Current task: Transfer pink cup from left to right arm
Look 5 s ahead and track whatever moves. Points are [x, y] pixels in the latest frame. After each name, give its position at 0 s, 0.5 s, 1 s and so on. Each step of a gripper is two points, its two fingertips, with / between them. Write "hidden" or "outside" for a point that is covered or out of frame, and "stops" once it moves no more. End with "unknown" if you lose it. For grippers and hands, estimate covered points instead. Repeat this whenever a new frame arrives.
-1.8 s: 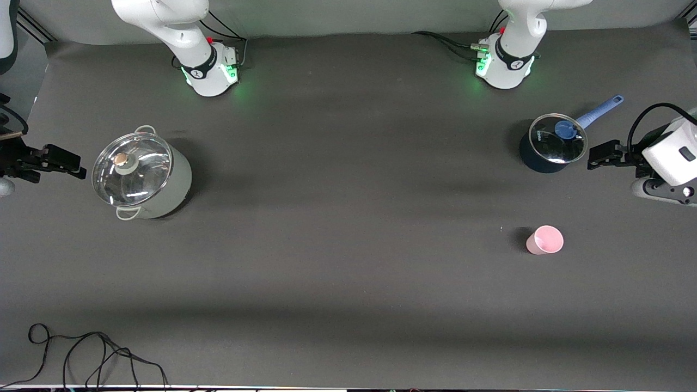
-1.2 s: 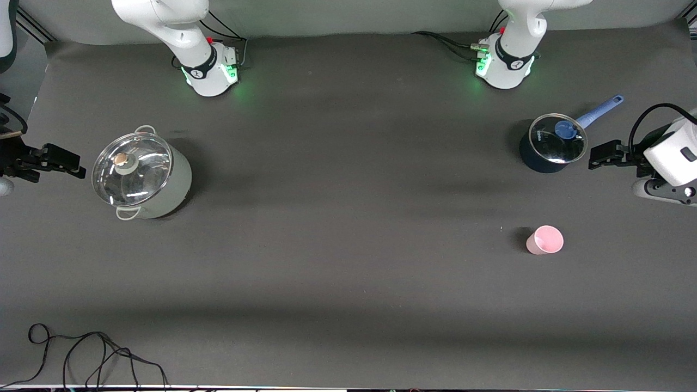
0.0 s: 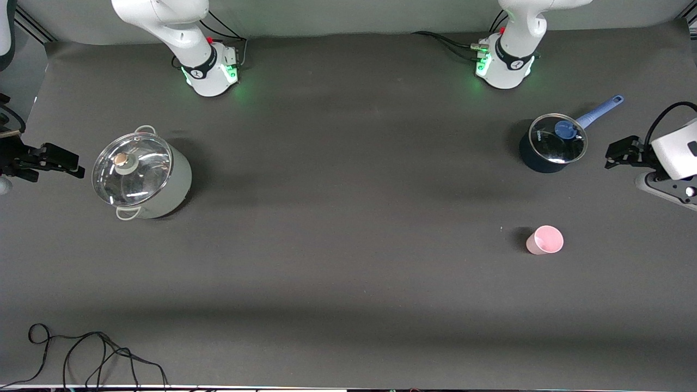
pink cup: [544, 241] [544, 241] [544, 241] [544, 241] [544, 241] [544, 241] [544, 241] [544, 241] [538, 242] [516, 247] [456, 268]
robot's left gripper: [609, 165]/[654, 183] [653, 184]/[691, 217] [651, 200]/[671, 237] [634, 207]/[645, 242] [592, 215]/[598, 246] [567, 221]/[572, 249] [550, 224]/[556, 253] [536, 228]/[542, 257] [524, 232]/[529, 257] [502, 238]/[505, 260] [432, 268]/[438, 291]
robot's right gripper: [39, 178]/[81, 174] [36, 177]/[78, 174] [34, 177]/[76, 174] [33, 177]/[75, 174] [33, 177]/[75, 173] [33, 177]/[75, 173] [31, 174]/[73, 174] [31, 160]/[64, 174] [43, 151]/[68, 172] stops

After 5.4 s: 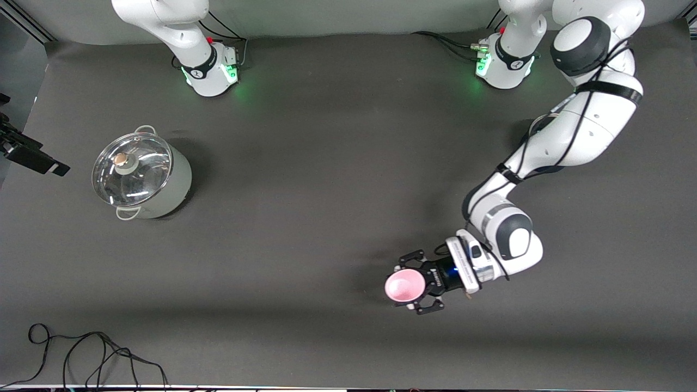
pink cup: [405, 286] [341, 273] [276, 232] [250, 199] [248, 194] [245, 188] stops
robot's left gripper: [384, 281]/[393, 306] [320, 273]/[332, 300] [255, 227]/[269, 254] [229, 194]/[244, 220] [227, 187]/[243, 213] stops
robot's right gripper: [40, 150]/[65, 171] [41, 150]/[66, 171] [52, 151]/[78, 170] [76, 157]/[102, 179] [95, 157]/[120, 181] [158, 156]/[187, 180] [191, 148]/[222, 170] [203, 162]/[233, 185] [211, 169]/[238, 190] [226, 176]/[233, 182] [229, 179]/[230, 180]

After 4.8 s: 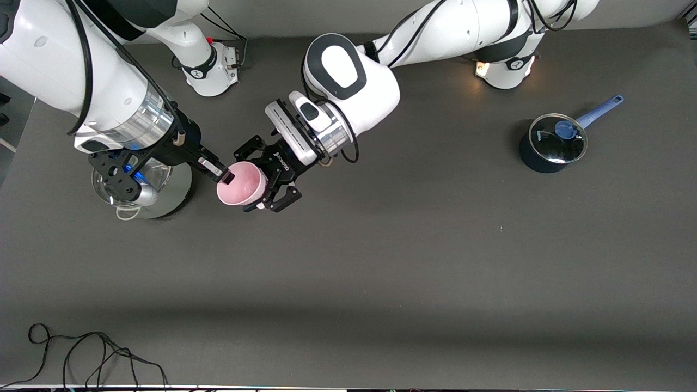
pink cup: [243, 185] [243, 190] [224, 203] [157, 234] [61, 241] [22, 239] [61, 261] [112, 278] [126, 281] [132, 282] [132, 282]
robot's left gripper: [224, 186]/[241, 212] [228, 186]/[254, 223] [233, 196]/[260, 234] [314, 253]/[333, 299] [446, 239]/[445, 278] [541, 195]/[538, 233] [595, 167]/[612, 204] [599, 169]/[641, 180] [605, 203]/[650, 201] [590, 200]/[634, 200] [578, 193]/[623, 195]
robot's right gripper: [228, 178]/[230, 179] [229, 179]/[230, 180] [218, 193]/[219, 194] [139, 228]/[140, 229] [21, 246]/[22, 247] outside [49, 270]/[50, 270] [97, 281]/[98, 281] [118, 285]/[119, 284] [110, 285]/[125, 283] [89, 277]/[120, 271]

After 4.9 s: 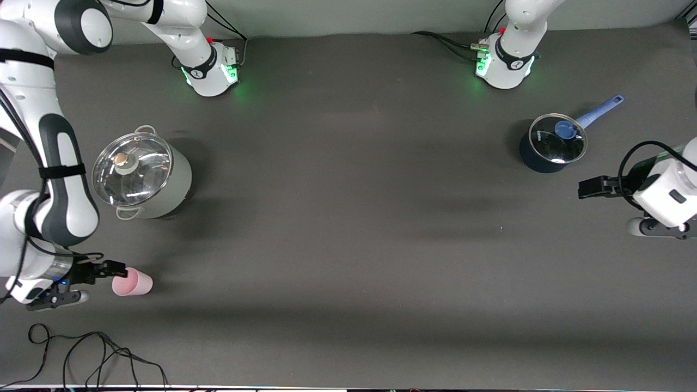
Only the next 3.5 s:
robot's left gripper: [582, 194]/[626, 195] [570, 191]/[615, 191] [590, 188]/[634, 191] [600, 180]/[648, 188] [594, 177]/[640, 186] stops
robot's right gripper: [96, 281]/[126, 275] [48, 252]/[85, 244] [34, 207]/[78, 201] [39, 189]/[82, 185] [42, 187]/[85, 186] [42, 186]/[85, 185] [42, 183]/[84, 184] [50, 183]/[90, 183]

